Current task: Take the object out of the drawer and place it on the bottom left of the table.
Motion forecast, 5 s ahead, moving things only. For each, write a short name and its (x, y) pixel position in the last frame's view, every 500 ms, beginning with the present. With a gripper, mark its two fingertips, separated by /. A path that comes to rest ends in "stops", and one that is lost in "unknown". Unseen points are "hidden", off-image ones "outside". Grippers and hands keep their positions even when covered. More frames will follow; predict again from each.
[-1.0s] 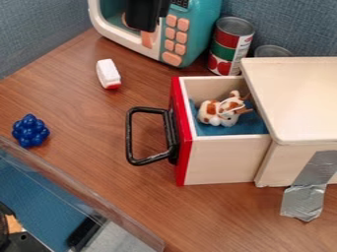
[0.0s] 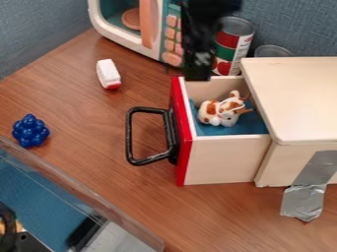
white and brown plush toy: (223, 110) (223, 110) (223, 110) (223, 110) (223, 110) (224, 111) (230, 111) (236, 111) (251, 69) (152, 22) (72, 42)
black robot gripper: (197, 80)/(190, 52) (225, 96)/(210, 63) (234, 105)/(219, 74) (237, 112)/(225, 82) (231, 123)/(222, 94) (229, 124)/(221, 98) (232, 120)/(226, 101) (236, 117)/(232, 104) (249, 73)/(244, 62) (150, 21)/(151, 12) (72, 43)/(74, 33)

